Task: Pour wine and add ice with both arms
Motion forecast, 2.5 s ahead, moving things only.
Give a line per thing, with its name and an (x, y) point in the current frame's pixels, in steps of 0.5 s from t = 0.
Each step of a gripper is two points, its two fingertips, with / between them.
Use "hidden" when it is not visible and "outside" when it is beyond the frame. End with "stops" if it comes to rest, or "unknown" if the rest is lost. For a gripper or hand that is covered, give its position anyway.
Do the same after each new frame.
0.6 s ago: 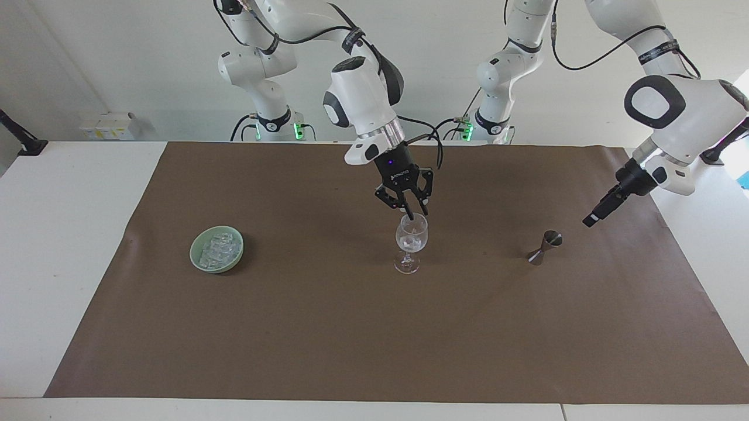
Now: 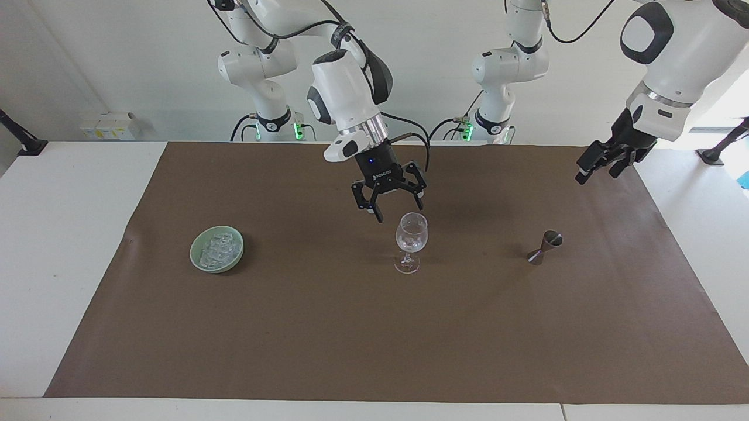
robot's left gripper: (583, 181)/(613, 175) (572, 154)/(612, 152) (559, 156)/(599, 155) (565, 154)/(604, 152) (563, 153)/(602, 151) (559, 163)/(598, 161)
robot's right gripper: (384, 221)/(421, 209) (349, 188)/(386, 182) (271, 186)/(304, 193) (202, 177)/(238, 184) (184, 169)/(224, 177) (188, 173)/(228, 180)

